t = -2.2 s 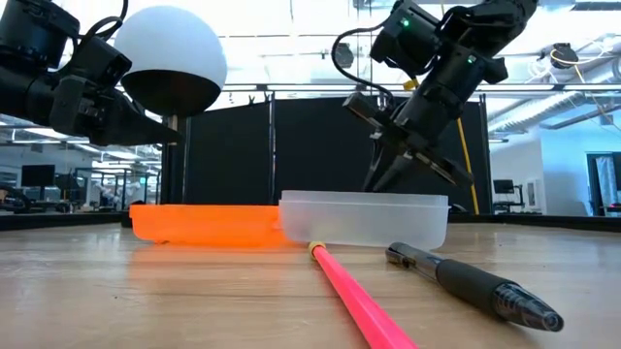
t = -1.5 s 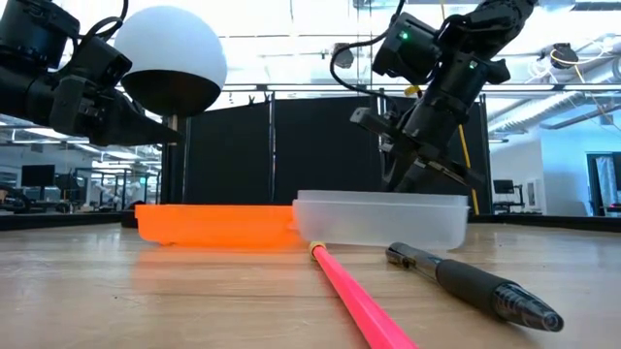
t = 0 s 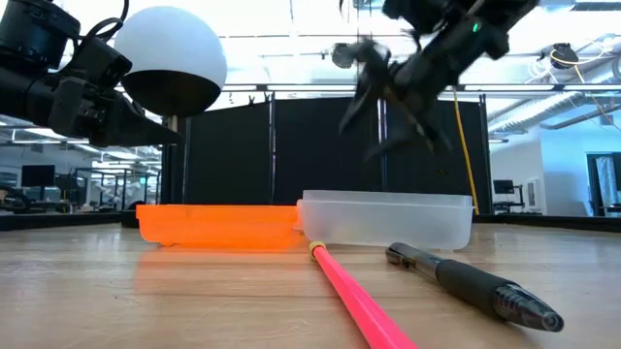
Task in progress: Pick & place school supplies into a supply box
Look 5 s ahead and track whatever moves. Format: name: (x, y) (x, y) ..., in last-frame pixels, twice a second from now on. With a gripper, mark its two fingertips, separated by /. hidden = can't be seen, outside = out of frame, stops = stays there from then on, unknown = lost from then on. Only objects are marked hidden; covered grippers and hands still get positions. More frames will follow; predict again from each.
robot's left gripper: (183, 136)/(181, 135) (182, 141)/(180, 141) (184, 135)/(183, 135) (184, 136)/(183, 134) (154, 162)/(149, 161) (159, 170)/(156, 169) (155, 171)/(153, 169) (192, 54)/(187, 49) (353, 27)/(351, 22) outside (491, 40)/(493, 34)
robot's right gripper: (342, 133)/(366, 156) (399, 78)/(406, 89) (441, 68)/(440, 68) (467, 48)/(466, 48) (464, 54)/(464, 54) (464, 54)/(464, 54) (464, 54)/(464, 54) (463, 60)/(463, 60) (464, 44)/(464, 44) (477, 39)/(477, 39) (477, 39)/(477, 39)

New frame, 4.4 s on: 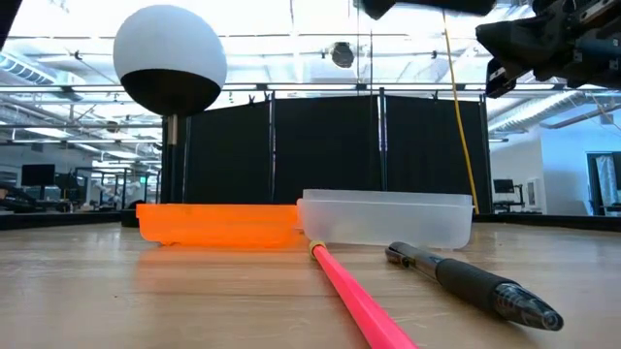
robot's left gripper: (487, 8)/(490, 1) (488, 31)/(492, 25) (452, 116)/(448, 119) (391, 121)/(375, 128) (365, 129)/(347, 136) (410, 113)/(393, 121) (315, 224)/(302, 229) (298, 239)/(259, 252) (341, 226)/(276, 249) (341, 246)/(281, 261) (330, 254)/(284, 262)
robot's right gripper: (477, 39)/(477, 39) (477, 40)/(477, 40) (476, 43)/(476, 43) (476, 42)/(476, 42) (478, 21)/(478, 21) (478, 21)/(478, 21) (475, 27)/(475, 27) (471, 44)/(471, 44) (471, 47)/(471, 47) (471, 49)/(471, 49) (471, 54)/(471, 54)

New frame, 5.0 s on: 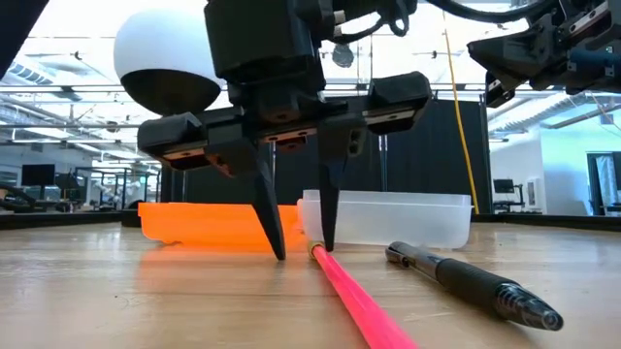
bright pink pencil: (359, 303) (298, 303) (305, 146) (379, 59) (353, 146) hidden (390, 235) stops
robot's left gripper: (330, 254)/(284, 262) (257, 306)/(241, 308) (284, 247)/(273, 249) (352, 102)/(349, 103) (359, 159)/(356, 161) (347, 188)/(346, 188) (352, 212)/(345, 215) (362, 183)/(344, 191) (289, 44)/(287, 44) (230, 16)/(230, 16) (192, 66)/(192, 66)
robot's right gripper: (471, 54)/(471, 54) (471, 55)/(471, 55) (471, 47)/(471, 47) (471, 48)/(471, 48) (471, 41)/(471, 41) (470, 58)/(470, 58) (469, 65)/(469, 65) (469, 60)/(469, 60) (469, 50)/(469, 50) (469, 44)/(469, 44) (458, 60)/(458, 60)

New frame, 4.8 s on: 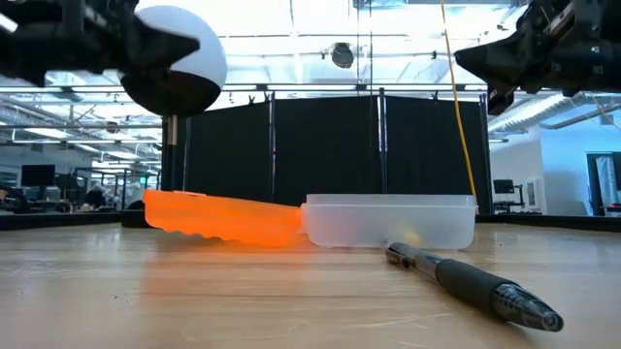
black pen: (474, 286) (474, 286) (474, 286) (474, 286) (474, 286) (474, 286) (474, 286) (474, 286) (487, 286) (495, 277) (453, 232)
robot's left gripper: (199, 39)/(199, 39) (187, 74)/(187, 74) (188, 68)/(186, 65) (187, 72)/(186, 70) (180, 65)/(178, 62) (181, 70)/(178, 68) (181, 73)/(178, 70) (181, 74)/(178, 72) stops
robot's right gripper: (459, 59)/(459, 59) (443, 46)/(443, 46) outside (482, 3)/(482, 3) (477, 143)/(504, 172) (444, 241)/(518, 266) (431, 268)/(498, 281) outside outside/(513, 347) outside outside

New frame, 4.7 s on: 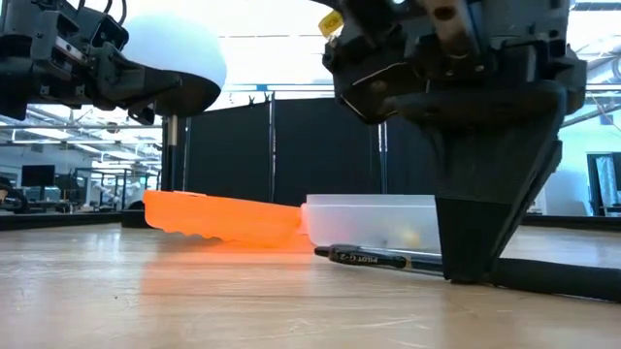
black pen: (491, 271) (427, 206) (363, 140) (347, 137) (364, 175) (380, 214) (380, 234) (376, 238) stops
robot's left gripper: (180, 79)/(177, 76) (180, 79)/(177, 76) (180, 78)/(177, 76) (180, 78)/(177, 75) (180, 72)/(178, 69) (180, 73)/(177, 70) (177, 71)/(174, 67) (177, 72)/(174, 69) (186, 116)/(184, 114) (184, 70)/(183, 69) (175, 56)/(174, 56)
robot's right gripper: outside (496, 331)/(497, 330) (381, 181)/(385, 185) (313, 71)/(316, 74) (373, 156)/(376, 157) (379, 185)/(383, 185) (380, 224)/(395, 227) (363, 162)/(386, 171) (384, 104)/(396, 112) (404, 17)/(404, 17) (466, 14)/(466, 14)

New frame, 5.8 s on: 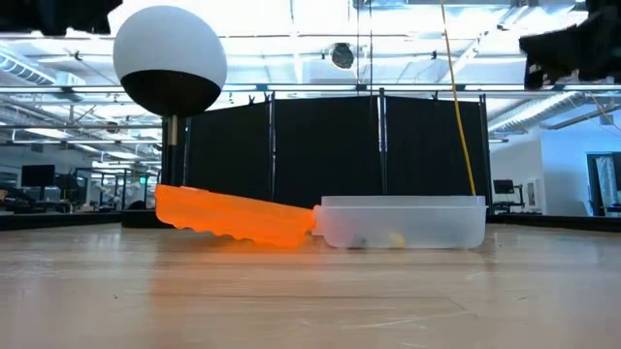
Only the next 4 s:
robot's left gripper: outside (113, 29)/(113, 29) (122, 53)/(122, 53) (127, 71)/(126, 70) (130, 66)/(125, 63) stops
robot's right gripper: (519, 18)/(519, 18) (532, 50)/(532, 50) (500, 65)/(500, 65) (491, 84)/(491, 84) stops

